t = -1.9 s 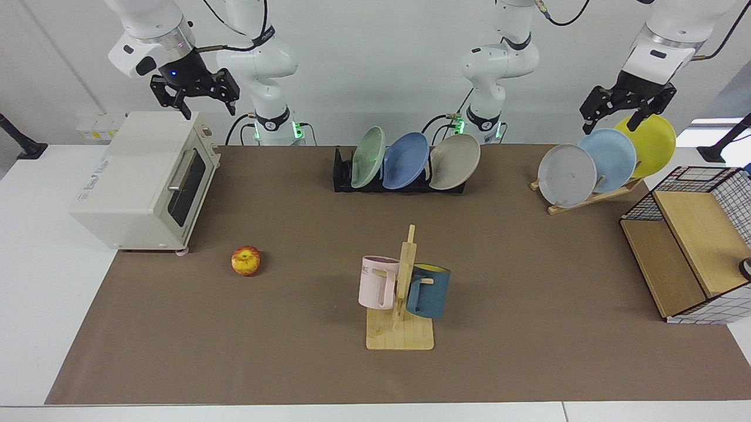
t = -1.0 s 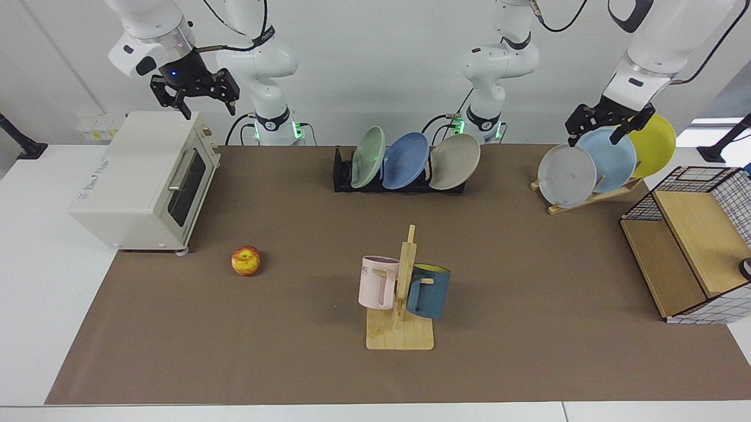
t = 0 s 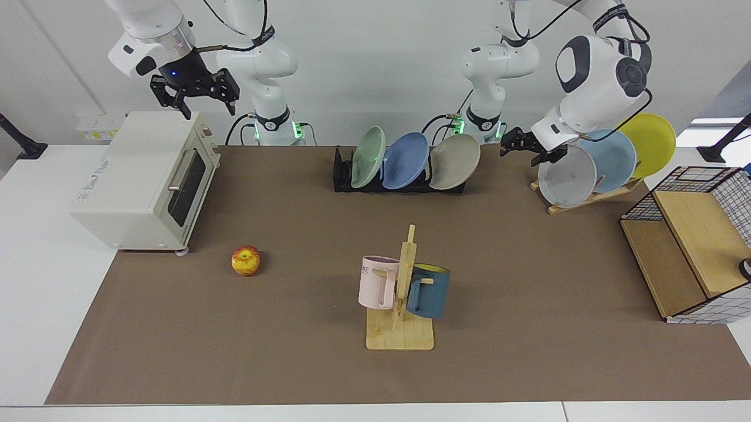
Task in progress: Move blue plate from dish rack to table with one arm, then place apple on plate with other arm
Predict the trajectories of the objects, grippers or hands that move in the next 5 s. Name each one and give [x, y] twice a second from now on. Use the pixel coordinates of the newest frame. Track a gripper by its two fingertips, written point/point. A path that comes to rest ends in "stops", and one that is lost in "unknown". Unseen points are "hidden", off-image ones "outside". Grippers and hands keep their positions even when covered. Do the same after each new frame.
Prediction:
blue plate: [405, 161] [405, 161] [405, 161] [405, 161] [405, 161] [405, 161] [405, 160] [411, 154] [429, 155] [445, 178] [426, 216]
robot's left gripper: [502, 155]/[531, 164] [487, 154]/[514, 163] [479, 153]/[505, 163] [457, 149]/[486, 157] [423, 149]/[451, 156] [412, 148]/[434, 154] [421, 153]/[424, 154] [427, 146]/[430, 147] [445, 141]/[449, 141] [476, 167]/[480, 168] [452, 212]/[456, 212]

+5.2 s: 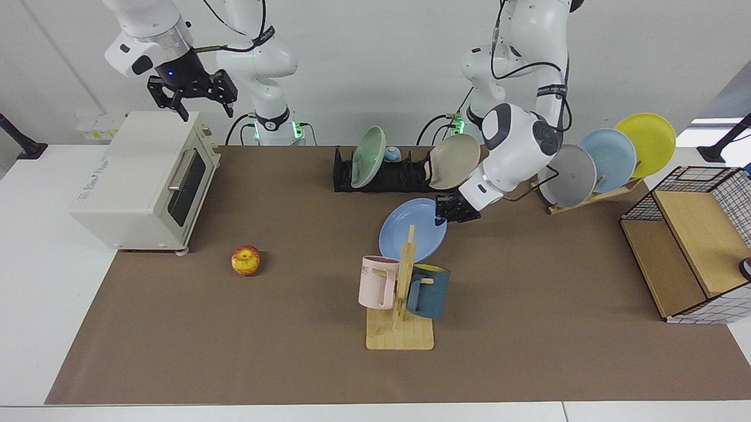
blue plate: [413, 231] [385, 239] [373, 243] stops
red-yellow apple: [245, 260] [245, 260] [245, 260] [245, 260] [245, 260] [244, 261] [250, 256] [285, 229] [341, 214] [371, 226] [367, 231]
robot's left gripper: [434, 225]/[437, 226] [409, 233]/[411, 234] [392, 233]/[405, 236] [418, 221]/[444, 226] [466, 210]/[500, 215] [521, 171]/[562, 169] [536, 160]/[576, 156] [555, 158]/[595, 155] [577, 155]/[616, 154] [563, 153]/[603, 154] [557, 146]/[596, 149]
robot's right gripper: [188, 120]/[230, 117] [178, 148]/[219, 145] [200, 213]/[237, 207] [226, 261]/[261, 252] [232, 269]/[265, 258] [232, 271]/[264, 261] [233, 271]/[258, 263] [267, 237]/[295, 230] [335, 219]/[360, 216] [359, 232]/[384, 230] [357, 236]/[380, 234]

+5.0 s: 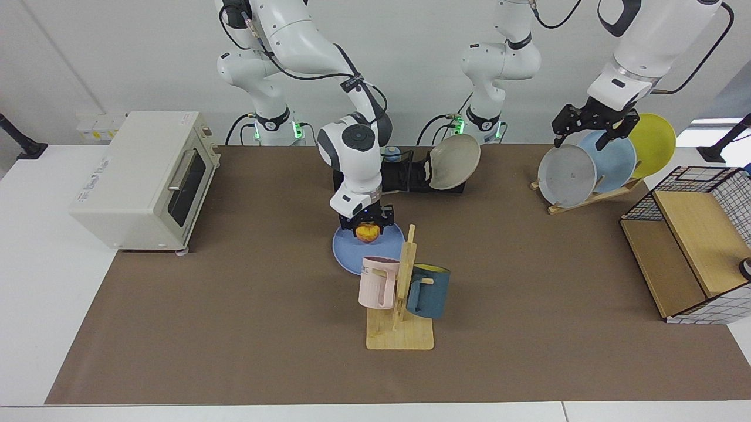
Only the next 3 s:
robot's right gripper: [357, 236]/[380, 233] [354, 238]/[384, 235] [339, 241]/[371, 239] [263, 223]/[301, 219] [212, 198]/[252, 195] [206, 183]/[246, 179] [191, 174]/[233, 170]

